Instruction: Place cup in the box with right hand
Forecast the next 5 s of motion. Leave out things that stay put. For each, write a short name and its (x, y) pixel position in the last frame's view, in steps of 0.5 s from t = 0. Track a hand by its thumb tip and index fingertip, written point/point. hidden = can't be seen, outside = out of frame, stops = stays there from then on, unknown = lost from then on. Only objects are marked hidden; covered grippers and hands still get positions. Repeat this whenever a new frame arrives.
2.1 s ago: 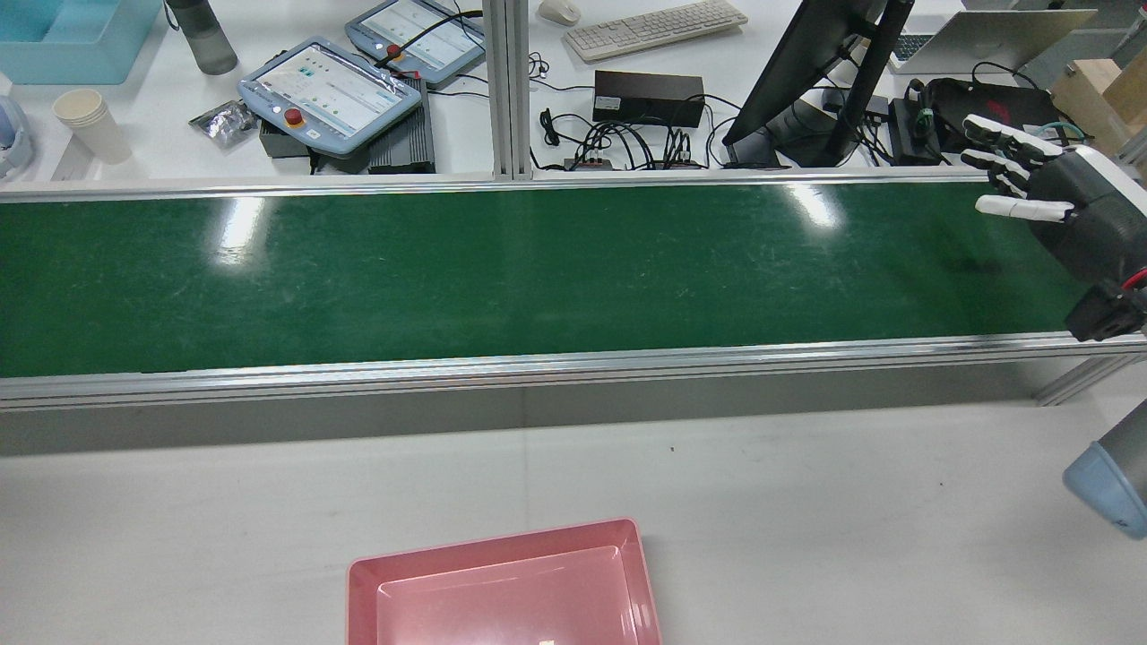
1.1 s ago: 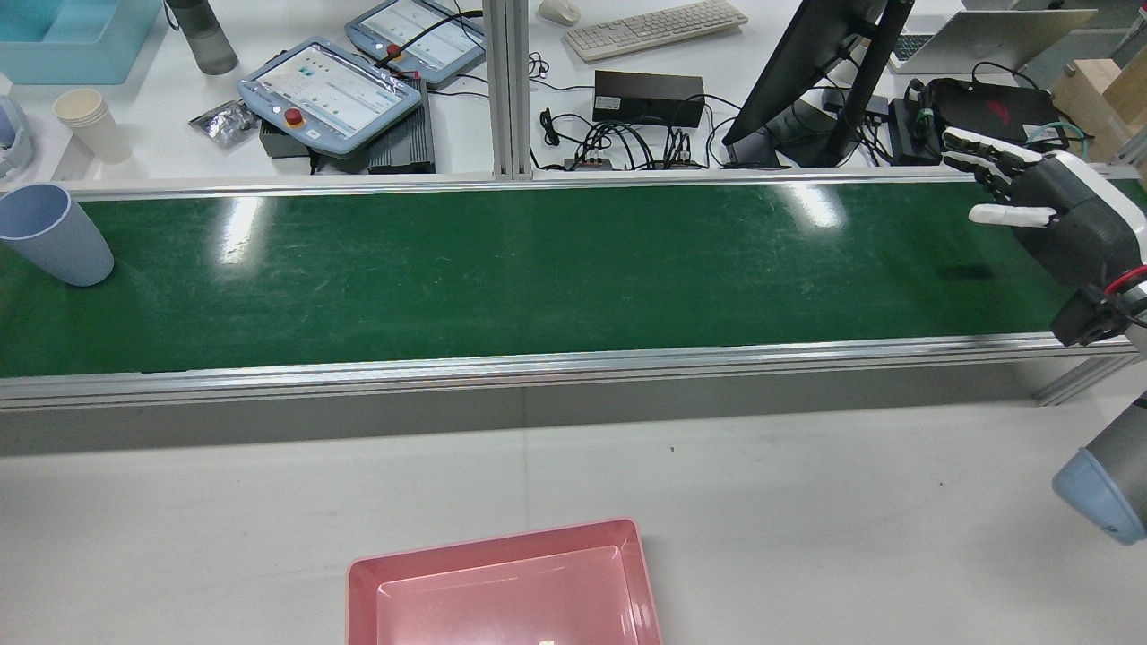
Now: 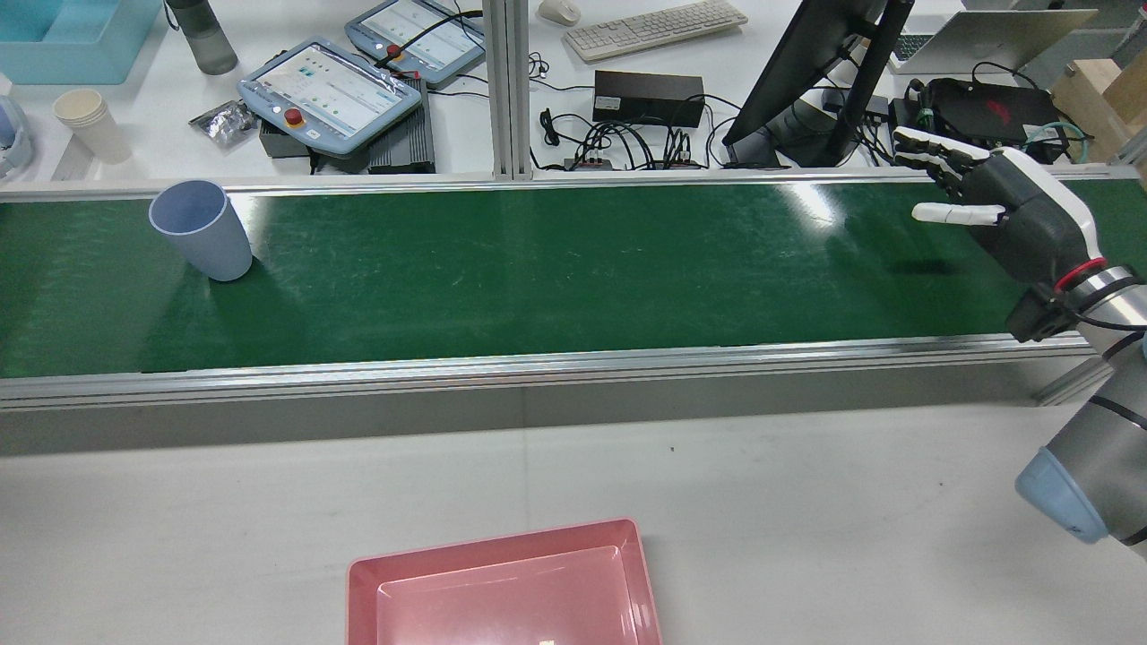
blue plastic cup: (203, 229) (277, 227) (350, 224) (419, 222) (487, 221) (560, 218) (628, 216) (693, 214) (756, 213) (819, 212) (877, 208)
black and white robot hand: (914, 211)/(894, 133) (893, 219)/(876, 139) (871, 227)/(857, 146) (863, 232)/(848, 151) (856, 237)/(840, 157) (852, 237)/(837, 157) (845, 237)/(831, 161) (842, 238)/(827, 164) (840, 236)/(826, 166) (842, 231)/(829, 167) (850, 223)/(837, 165)

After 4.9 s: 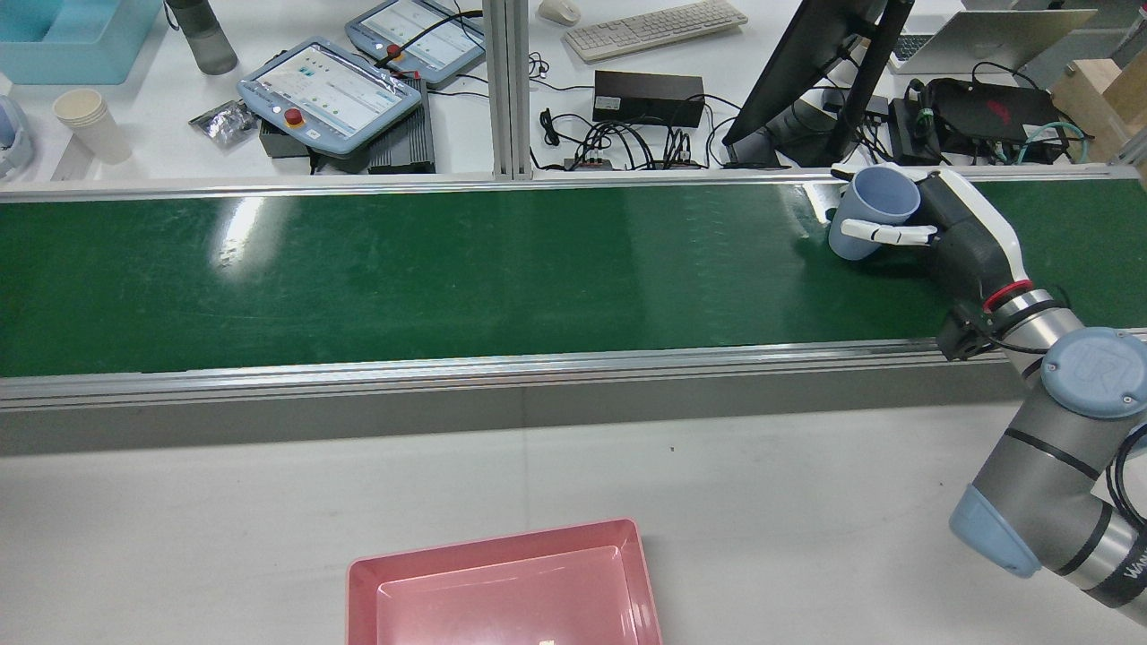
blue plastic cup: (871, 211) (905, 190) (923, 181) (842, 254) (726, 392) (645, 507) (615, 546) (592, 564) (551, 575) (573, 575) (575, 575)
black and white robot hand: (844, 228)/(832, 168) (879, 200)/(861, 150) (899, 187)/(874, 144) (814, 275)/(775, 216) (694, 434)/(653, 364) (614, 564)/(575, 486) (608, 604)/(562, 489) (620, 617)/(562, 446) (674, 514)/(616, 340) (849, 344)/(787, 205) (1045, 211)/(974, 115)

